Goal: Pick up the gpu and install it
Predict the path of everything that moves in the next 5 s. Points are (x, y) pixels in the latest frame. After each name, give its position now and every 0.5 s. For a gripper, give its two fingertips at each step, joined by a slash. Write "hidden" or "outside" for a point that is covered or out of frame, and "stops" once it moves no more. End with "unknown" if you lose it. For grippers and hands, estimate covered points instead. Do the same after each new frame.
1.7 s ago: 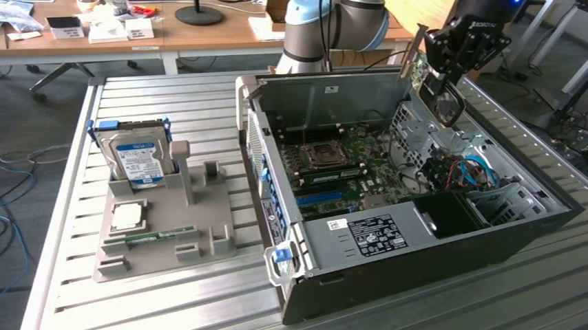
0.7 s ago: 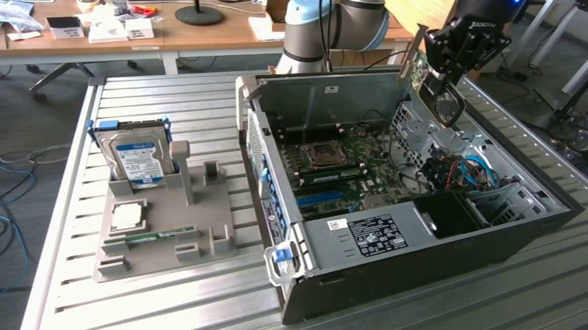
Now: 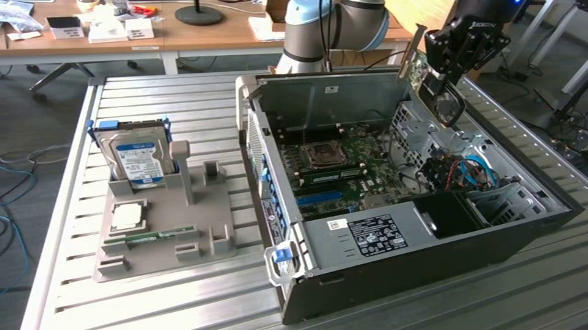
green graphics card with black fan: (435, 87) (433, 87) (432, 87) (430, 87) (428, 87) (426, 87) (425, 87) stops

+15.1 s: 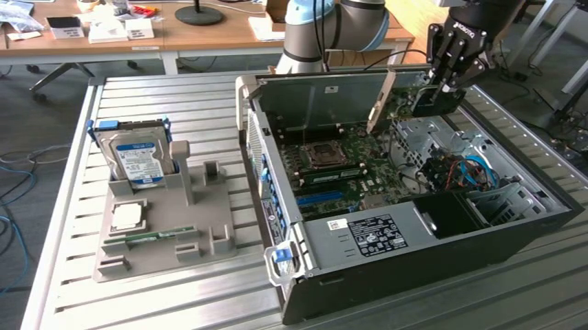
green graphics card with black fan: (417, 101) (417, 101) (417, 102) (416, 102) (416, 103) (416, 103) (412, 104) (406, 105) (401, 106) (397, 107) (392, 107)
gripper: (432, 93)/(437, 99) (432, 93)/(437, 99) (431, 94)/(437, 100) (431, 96)/(436, 102) (431, 96)/(436, 102) (431, 96)/(436, 102) (428, 96)/(433, 102) (422, 97)/(427, 103) (414, 98)/(420, 104) (409, 98)/(414, 105) (408, 99)/(413, 105)

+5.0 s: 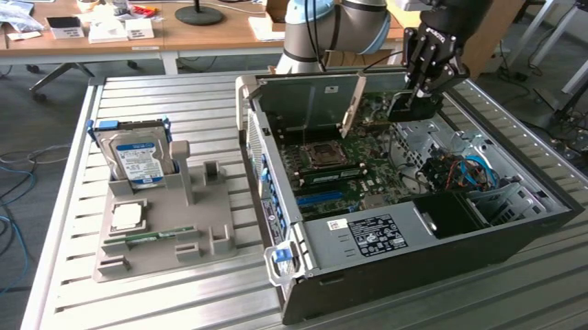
green graphics card with black fan: (392, 107) (391, 109) (389, 111) (387, 112) (386, 114) (385, 115) (385, 116) (384, 117) stops
gripper: (408, 99)/(413, 105) (407, 100)/(411, 106) (403, 104)/(408, 110) (401, 106)/(406, 113) (401, 106)/(406, 113) (401, 108)/(405, 114) (400, 109)/(405, 115) (400, 110)/(405, 116) stops

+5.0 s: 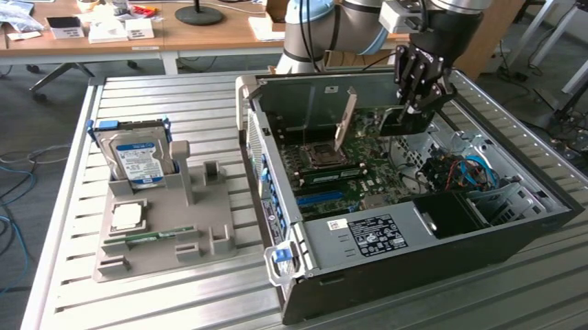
green graphics card with black fan: (384, 122) (381, 126) (378, 130) (375, 134) (370, 138) (366, 142) (362, 145) (359, 148) (356, 151) stops
gripper: (400, 114)/(405, 120) (398, 118)/(403, 125) (395, 123)/(399, 130) (391, 127)/(395, 134) (387, 131)/(391, 138) (382, 135)/(386, 142) (379, 138)/(383, 145) (376, 140)/(379, 147) (373, 143)/(377, 150) (371, 145)/(374, 152) (369, 146)/(373, 153)

